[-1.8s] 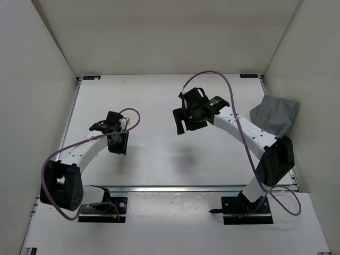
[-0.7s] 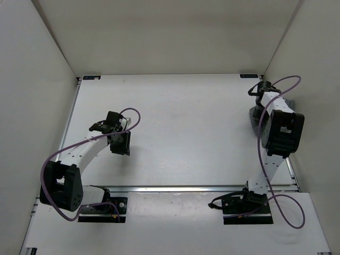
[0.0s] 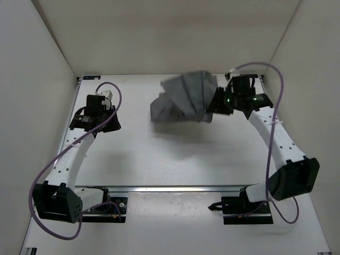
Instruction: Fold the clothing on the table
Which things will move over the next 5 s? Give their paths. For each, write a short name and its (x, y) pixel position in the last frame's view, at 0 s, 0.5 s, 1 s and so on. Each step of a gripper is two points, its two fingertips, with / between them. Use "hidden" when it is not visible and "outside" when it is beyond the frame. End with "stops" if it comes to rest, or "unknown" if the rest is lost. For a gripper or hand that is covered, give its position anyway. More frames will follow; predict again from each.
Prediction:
grey pleated skirt: (186, 99) (178, 130) (178, 130) (178, 130) (173, 129) (170, 128) (168, 124) (165, 121) (164, 116) (176, 124) (182, 135)
robot's left gripper: (116, 127)/(120, 126) (134, 134)/(140, 132) (157, 113)/(164, 110) (163, 120)/(163, 120) (160, 116)/(160, 116) (155, 110)/(155, 110) (148, 120)/(148, 120) (141, 82)/(141, 82) (136, 96)/(136, 96) (135, 113)/(135, 113) (132, 161)/(132, 161)
robot's right gripper: (208, 110)/(214, 112) (191, 128)/(200, 129) (173, 147)/(183, 145) (177, 150)/(179, 150) (182, 128)/(184, 128) (168, 146)/(179, 143) (162, 142)/(164, 142) (195, 86)/(196, 86) (206, 110)/(207, 110) (238, 109)/(239, 110) (190, 133)/(201, 135)

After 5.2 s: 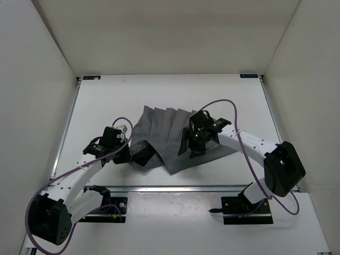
grey pleated skirt: (180, 139) (180, 139) (176, 124) (171, 87) (173, 126) (175, 138) (175, 138) (175, 138) (175, 138) (175, 131) (178, 136)
robot's left gripper: (132, 160)/(132, 160) (133, 159)/(133, 159) (131, 148)/(131, 148) (131, 95)/(131, 95) (128, 160)/(134, 158) (134, 166)/(141, 164) (139, 163)/(146, 161) (147, 165)/(148, 165) (148, 164)/(148, 164) (140, 160)/(140, 160) (137, 153)/(137, 153)
robot's right gripper: (179, 153)/(190, 156) (175, 167)/(186, 175) (174, 143)/(175, 144) (207, 76)/(209, 77) (208, 158)/(214, 162) (208, 162)/(218, 167) (203, 169)/(208, 171) (201, 167)/(209, 171) (210, 167)/(211, 168) (212, 161)/(213, 161) (214, 156)/(216, 157)

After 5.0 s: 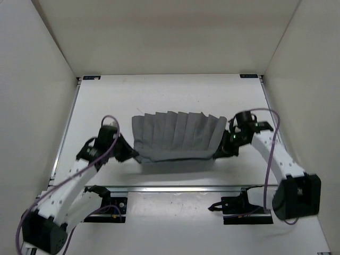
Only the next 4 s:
grey pleated skirt: (178, 137) (180, 125) (180, 124) (189, 123) (180, 125) (174, 127) (173, 127) (171, 130) (172, 133)
robot's left gripper: (137, 153)/(137, 153) (137, 108)/(143, 102) (133, 141)/(140, 136) (155, 139)/(155, 139) (161, 141)/(161, 141) (158, 141)/(158, 141) (157, 142)/(157, 142) (138, 133)/(142, 130) (123, 130)/(127, 126)
robot's right gripper: (214, 156)/(216, 157) (217, 112)/(226, 118) (210, 136)/(218, 143) (232, 134)/(234, 135) (179, 123)/(180, 123) (161, 138)/(163, 138) (157, 133)/(159, 133) (161, 140)/(163, 140) (165, 153)/(175, 148)

